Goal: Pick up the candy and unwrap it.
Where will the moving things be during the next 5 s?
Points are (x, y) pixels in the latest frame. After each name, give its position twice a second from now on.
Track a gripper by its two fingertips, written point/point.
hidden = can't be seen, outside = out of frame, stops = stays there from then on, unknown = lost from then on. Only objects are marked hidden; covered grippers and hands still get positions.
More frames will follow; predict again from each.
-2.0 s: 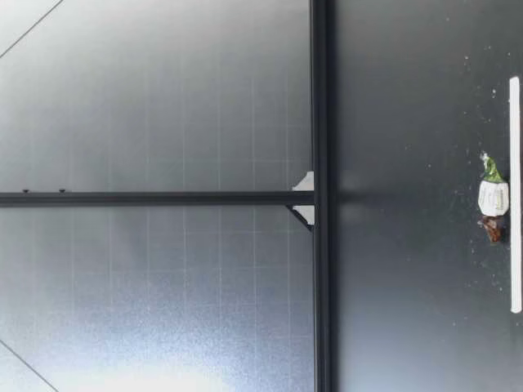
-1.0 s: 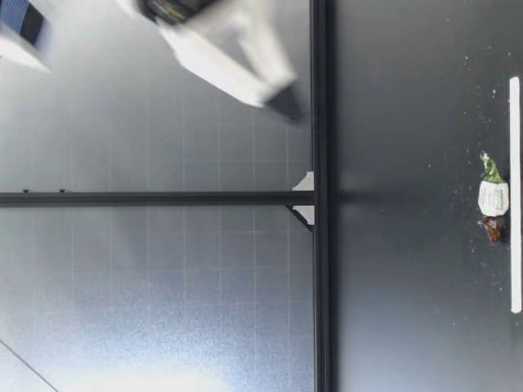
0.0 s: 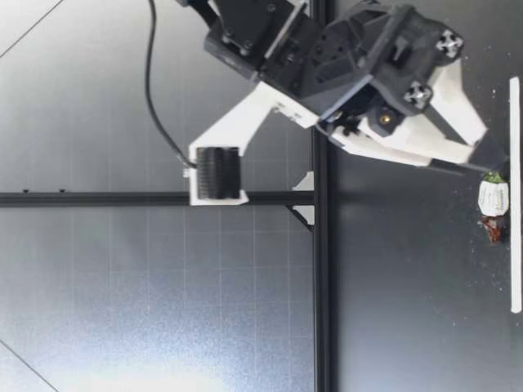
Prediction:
wrapped candy: (493, 198) (495, 206) (451, 207) (360, 216) (260, 227) (183, 234) (196, 228) (191, 219) (191, 214) (202, 221) (198, 216)
robot's left gripper: outside outside outside outside (181, 298)/(202, 323) (175, 270)/(194, 290) (188, 263)/(191, 266) (185, 267)/(185, 267) (181, 267)/(181, 267) (194, 257)/(194, 257) (184, 264)/(184, 264)
robot's right gripper: (480, 164)/(437, 164) (489, 163)/(468, 163) (459, 162)/(458, 162) (270, 176)/(270, 176) (198, 181)/(199, 181) (194, 190)/(195, 190) (212, 185)/(212, 185) (217, 172)/(217, 172) (205, 158)/(205, 158) (202, 177)/(202, 177) (209, 166)/(209, 166)

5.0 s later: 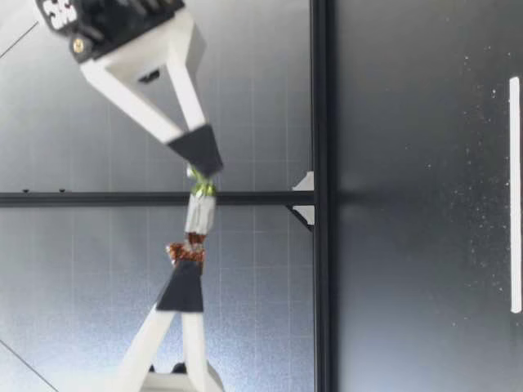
wrapped candy: (198, 216) (183, 215) (192, 216) (202, 218) (210, 221) (215, 228) (220, 230) (226, 229) (231, 227) (239, 220) (243, 214)
robot's left gripper: (184, 264)/(184, 264) (181, 267)/(181, 267) (175, 254)/(175, 254) (196, 266)/(196, 266) (192, 267)/(192, 267) (190, 266)/(190, 266) (201, 270)/(201, 270) (221, 255)/(223, 269) (234, 212)/(234, 213) (267, 222)/(271, 216) (246, 220)/(249, 222)
robot's right gripper: (209, 166)/(209, 166) (186, 160)/(186, 160) (189, 176)/(189, 176) (160, 195)/(183, 186) (177, 220)/(197, 207) (192, 219)/(199, 213) (194, 216)/(194, 216) (195, 217)/(195, 216) (203, 216)/(203, 215) (209, 209)/(209, 209) (213, 201)/(213, 201)

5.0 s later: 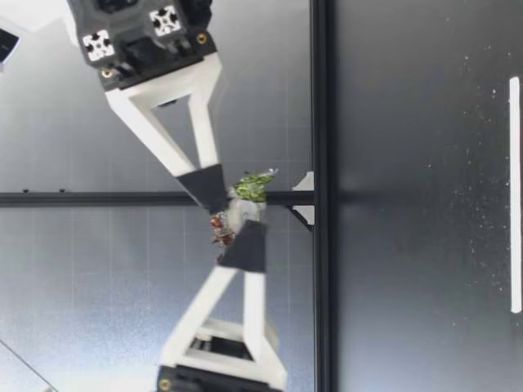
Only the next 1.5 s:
robot's left gripper: (246, 220)/(249, 222) (279, 213)/(282, 201) (256, 220)/(263, 224) (230, 205)/(236, 216)
robot's right gripper: (213, 201)/(213, 201) (209, 202)/(209, 202) (213, 192)/(213, 192) (221, 193)/(221, 193)

